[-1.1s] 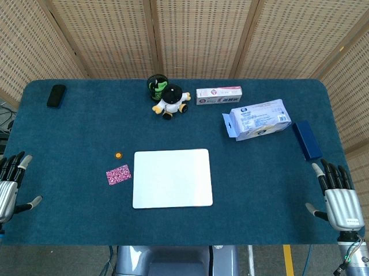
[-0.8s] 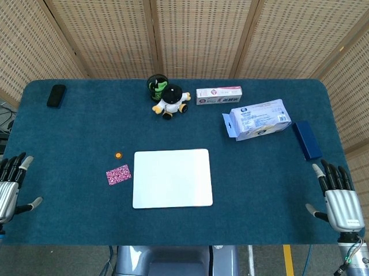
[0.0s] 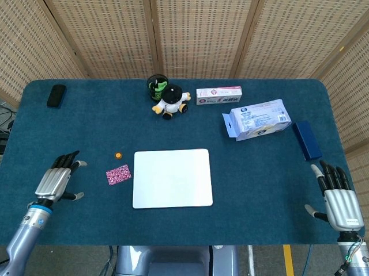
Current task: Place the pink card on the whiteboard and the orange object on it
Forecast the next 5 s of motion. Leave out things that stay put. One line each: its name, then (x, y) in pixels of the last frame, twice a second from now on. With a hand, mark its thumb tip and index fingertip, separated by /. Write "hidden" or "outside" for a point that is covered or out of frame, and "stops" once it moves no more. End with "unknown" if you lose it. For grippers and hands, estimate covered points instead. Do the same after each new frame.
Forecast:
pink patterned card: (119, 175) (119, 175) (119, 175) (119, 175) (119, 175) (118, 174) (115, 171) (119, 168) (139, 172) (159, 178) (163, 180)
left robot hand: (83, 194)/(86, 164) (105, 188)/(106, 163) (114, 186)/(112, 163) (117, 185)/(114, 165) (117, 184)/(115, 168) (116, 183)/(115, 168) (112, 180)/(111, 164) (116, 176)/(115, 162) (134, 178)/(137, 165) (153, 184)/(160, 164) (144, 177)/(153, 145)

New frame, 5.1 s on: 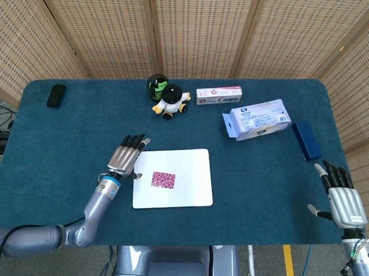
small round orange object: hidden (118, 155) (118, 155) (118, 155) (118, 155) (118, 155) (121, 154) (139, 163) (162, 184) (160, 181) (162, 181)
left robot hand: (141, 175)/(150, 140) (114, 162)/(118, 144) (114, 163)/(118, 148) (115, 161)/(119, 148) (116, 161)/(119, 150) (116, 160)/(119, 152) (119, 159)/(122, 150) (137, 168)/(142, 158) (159, 188)/(166, 177) (157, 186)/(163, 174) (156, 186)/(168, 152)

